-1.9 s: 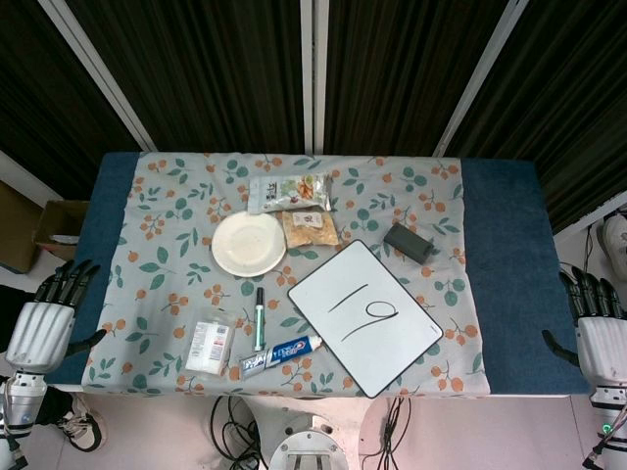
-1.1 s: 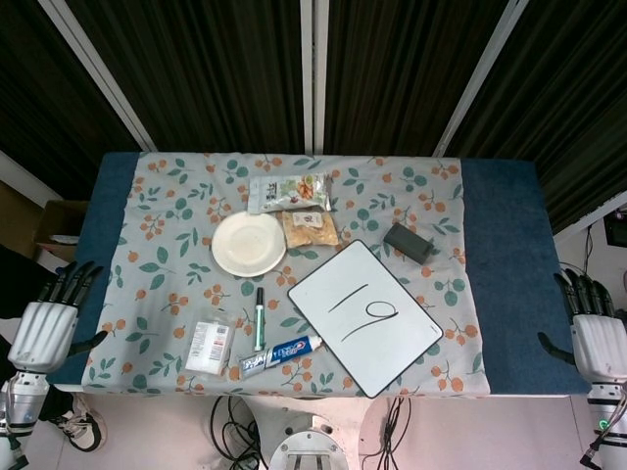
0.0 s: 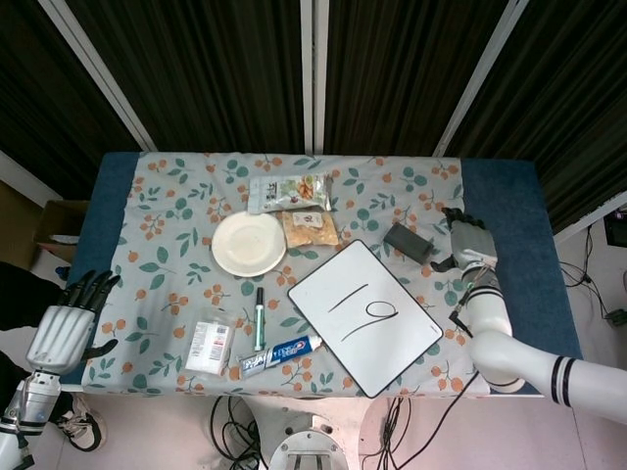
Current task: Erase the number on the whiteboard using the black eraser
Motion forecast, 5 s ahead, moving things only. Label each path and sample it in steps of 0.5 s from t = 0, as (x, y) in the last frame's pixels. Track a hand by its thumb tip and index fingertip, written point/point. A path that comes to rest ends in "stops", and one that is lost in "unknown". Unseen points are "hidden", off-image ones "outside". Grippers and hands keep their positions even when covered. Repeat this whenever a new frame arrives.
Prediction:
black eraser: (409, 243) (409, 243) (409, 243) (408, 244) (408, 245) (408, 244) (413, 239) (395, 233) (385, 259) (370, 285) (353, 282)
right robot hand: (431, 263)/(443, 209) (412, 260)/(424, 206) (407, 260)/(418, 213) (402, 260)/(413, 218) (400, 260)/(409, 222) (402, 259)/(410, 222) (407, 254)/(416, 217) (394, 248)/(393, 212) (388, 272)/(374, 242) (376, 296)/(355, 271) (358, 293)/(338, 270)

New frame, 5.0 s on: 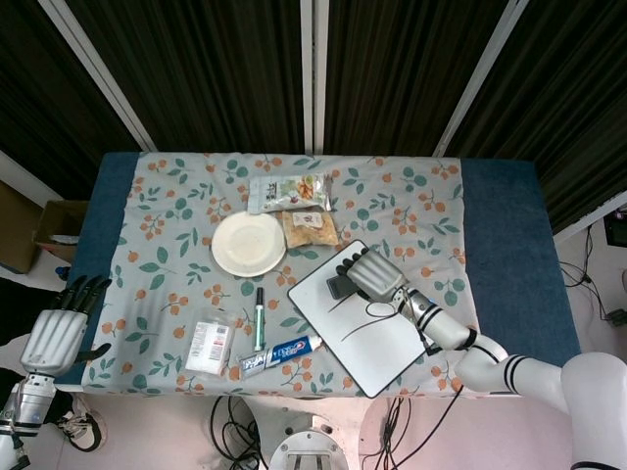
black eraser: (353, 281) (359, 299) (391, 337) (383, 311) (350, 279) (337, 292) (360, 331) (370, 343) (351, 320) (340, 275) (396, 247)
right robot hand: (358, 293)/(337, 269) (363, 309)/(342, 286) (397, 348)/(372, 324) (388, 323)/(366, 299) (354, 291)/(335, 266) (341, 304)/(320, 280) (366, 340)/(340, 319) (375, 353)/(349, 332) (357, 330)/(332, 309) (344, 288)/(324, 262) (399, 259)/(383, 232)

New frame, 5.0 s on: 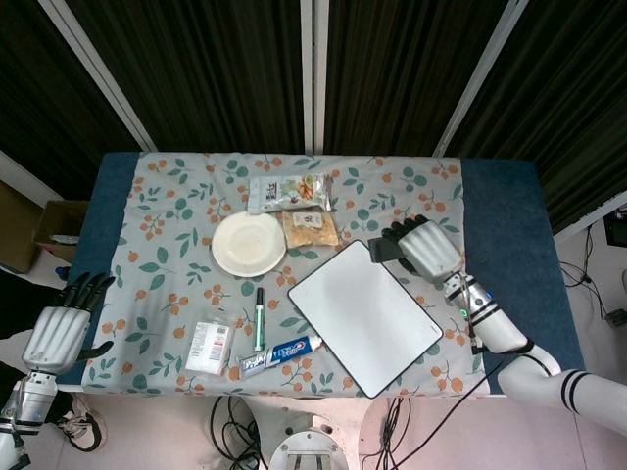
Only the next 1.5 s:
black eraser: (396, 247) (440, 266) (453, 276) (455, 280)
right robot hand: (399, 259)/(383, 232) (441, 279)/(429, 251) (454, 289)/(443, 256) (456, 294)/(445, 257)

